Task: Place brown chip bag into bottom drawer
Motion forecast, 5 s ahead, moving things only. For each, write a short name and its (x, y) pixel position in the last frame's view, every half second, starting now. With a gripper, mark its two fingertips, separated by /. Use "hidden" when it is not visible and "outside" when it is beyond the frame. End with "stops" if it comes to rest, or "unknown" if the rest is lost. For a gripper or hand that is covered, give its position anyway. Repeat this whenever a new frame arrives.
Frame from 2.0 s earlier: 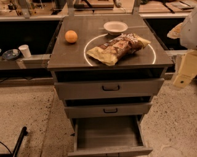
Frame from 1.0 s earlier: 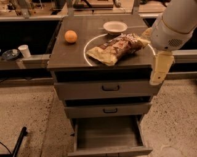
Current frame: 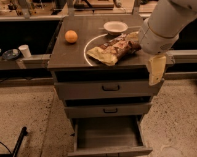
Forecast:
brown chip bag: (118, 49) (118, 49) (118, 49) (118, 49) (118, 49) (118, 49) (118, 49) (118, 50) (118, 50) (119, 49) (123, 49)
robot gripper: (126, 39)/(152, 85) (122, 38)/(153, 83) (119, 37)/(151, 79) (110, 32)/(144, 69) (102, 29)/(136, 61) (104, 33)/(134, 60) (110, 41)/(133, 62) (112, 46)/(124, 60) (114, 47)/(122, 58) (116, 47)/(122, 56) (118, 45)/(123, 54)

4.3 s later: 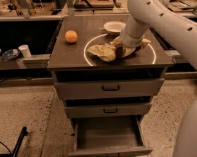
brown chip bag: (118, 49) (121, 49) (125, 49) (127, 49) (127, 51) (127, 57) (126, 67) (126, 76) (122, 91) (123, 97) (123, 106)
robot gripper: (115, 48)/(121, 57) (117, 45)/(123, 55) (119, 43)/(125, 52) (121, 42)/(125, 50) (121, 44)/(125, 53) (120, 50)/(125, 59) (120, 60)/(124, 69) (119, 71)/(123, 78) (116, 86)/(120, 93) (117, 91)/(120, 98) (118, 101)/(121, 107)

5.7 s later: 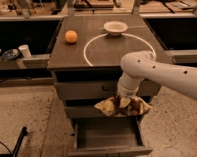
brown chip bag: (123, 106) (124, 114) (125, 121) (124, 119) (125, 119) (125, 122) (126, 124) (127, 126) (128, 128) (126, 129) (123, 129)
robot gripper: (117, 101)/(121, 108) (119, 109)/(122, 115) (121, 117)/(124, 122) (120, 115)/(122, 120) (121, 116)/(123, 121) (122, 119)/(125, 124) (123, 121)/(126, 126) (125, 123)/(127, 128) (126, 125)/(129, 130) (124, 126)/(127, 131) (121, 126)/(124, 131)

